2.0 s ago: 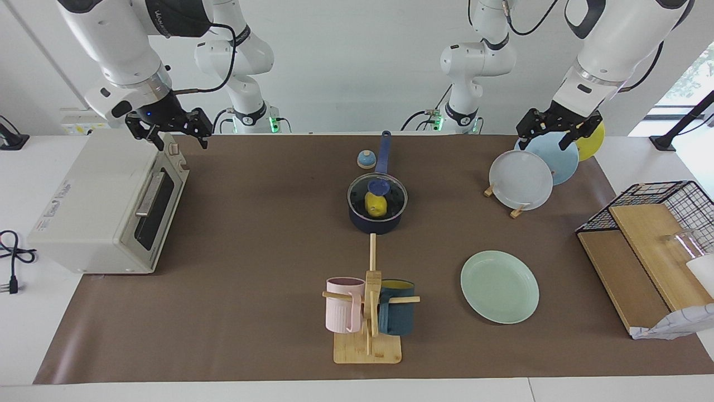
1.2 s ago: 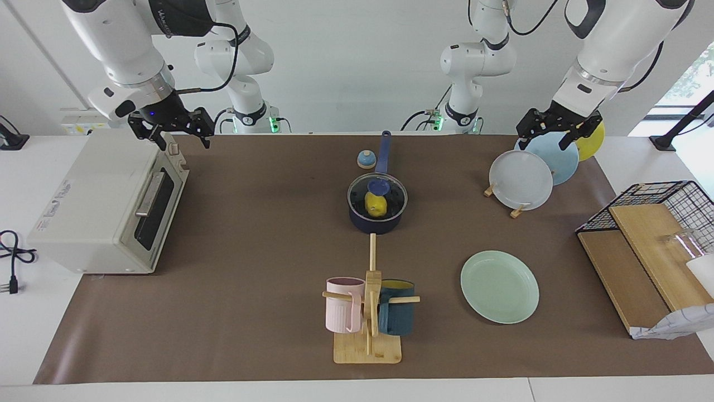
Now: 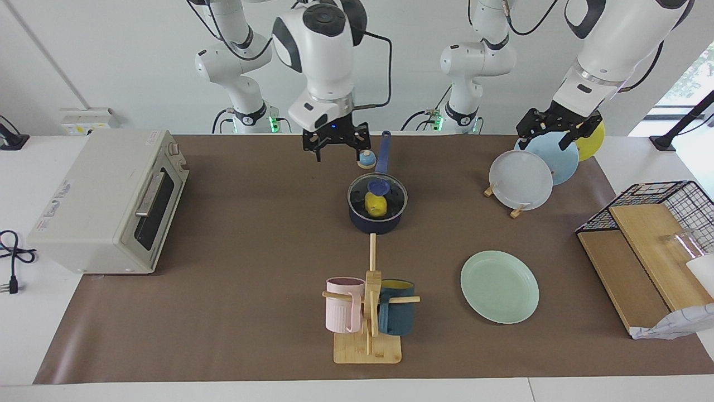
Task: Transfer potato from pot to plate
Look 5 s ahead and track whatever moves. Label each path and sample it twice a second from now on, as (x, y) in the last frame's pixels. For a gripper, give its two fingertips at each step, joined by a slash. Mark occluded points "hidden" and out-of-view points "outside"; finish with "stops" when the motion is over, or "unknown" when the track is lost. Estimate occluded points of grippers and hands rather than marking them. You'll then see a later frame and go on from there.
glass lid with blue knob: (377, 197) (377, 197) (377, 197) (377, 197) (377, 197) (377, 197) (375, 196) (330, 213) (273, 233) (241, 249) (234, 253)
robot's left gripper: (524, 147)/(562, 146) (524, 147)/(562, 146) (524, 147)/(562, 146) (524, 147)/(562, 146) (524, 147)/(561, 146) (524, 147)/(562, 146) (525, 147)/(562, 146) (522, 147)/(560, 147) (469, 148)/(507, 147) (398, 176)/(430, 171) (377, 197)/(406, 190)
robot's right gripper: (320, 160)/(356, 159) (367, 172)/(400, 171) (363, 188)/(394, 188) (362, 189)/(393, 188) (365, 191)/(392, 191) (368, 192)/(389, 191) (367, 190)/(389, 189) (320, 205)/(344, 202) (262, 227)/(286, 221) (225, 248)/(249, 241) (220, 252)/(243, 245)

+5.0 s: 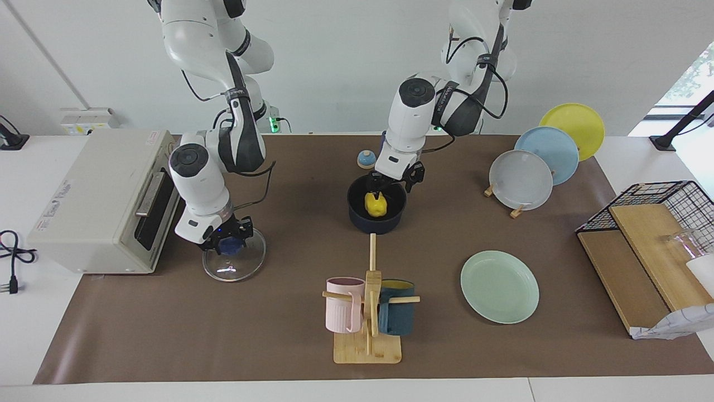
yellow potato: (376, 203) (376, 203) (376, 203) (377, 204) (378, 206) (400, 209) (478, 216) (508, 261) (503, 285) (498, 282) (495, 279)
robot's left gripper: (377, 197)/(406, 190) (371, 201)/(398, 193) (366, 201)/(393, 193) (363, 204)/(389, 195) (367, 206)/(384, 201) (367, 202)/(385, 197) (463, 202)/(485, 197) (502, 261)/(523, 258) (494, 281)/(514, 279) (489, 278)/(509, 275) (517, 259)/(550, 254)
robot's right gripper: (220, 252)/(243, 245) (216, 251)/(245, 243) (199, 225)/(236, 215) (179, 174)/(221, 169) (175, 149)/(216, 146) (173, 147)/(215, 144) (168, 141)/(208, 141) (169, 142)/(210, 141) (172, 139)/(213, 138) (169, 139)/(210, 138) (153, 141)/(193, 142)

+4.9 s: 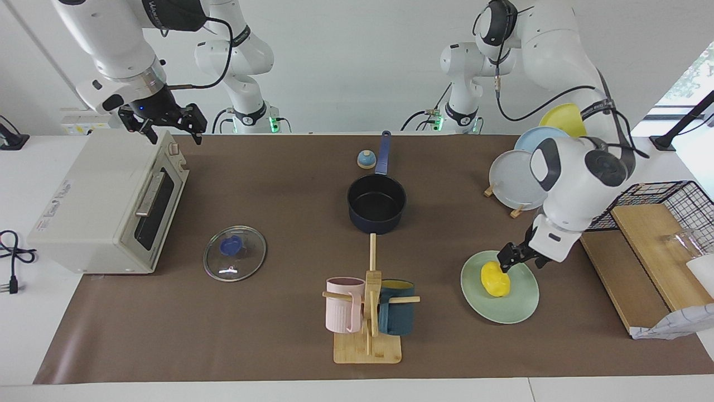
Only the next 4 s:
robot's left gripper: (507, 268)/(539, 263) (540, 183)/(577, 179) (526, 158)/(562, 155) (527, 151)/(564, 149) stops

